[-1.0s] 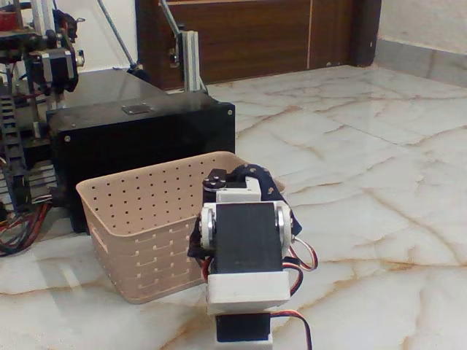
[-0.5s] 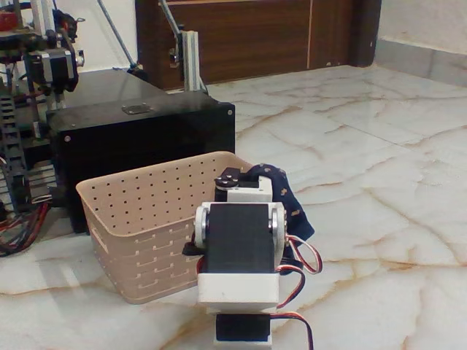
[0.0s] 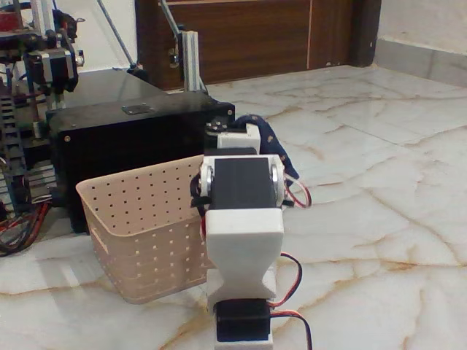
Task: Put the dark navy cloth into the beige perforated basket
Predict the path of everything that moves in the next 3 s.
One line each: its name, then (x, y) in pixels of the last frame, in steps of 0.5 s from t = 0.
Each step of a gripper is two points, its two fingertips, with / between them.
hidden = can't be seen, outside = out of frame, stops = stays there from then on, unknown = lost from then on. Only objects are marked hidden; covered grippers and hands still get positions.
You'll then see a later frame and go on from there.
dark navy cloth: (247, 162) (188, 137) (171, 204) (186, 217) stops
robot gripper: (252, 127)/(242, 127) (193, 91)/(184, 91) (188, 155)/(162, 152) (190, 155)/(162, 152) (227, 151)/(205, 148) (246, 157)/(228, 155) (251, 169)/(237, 171)

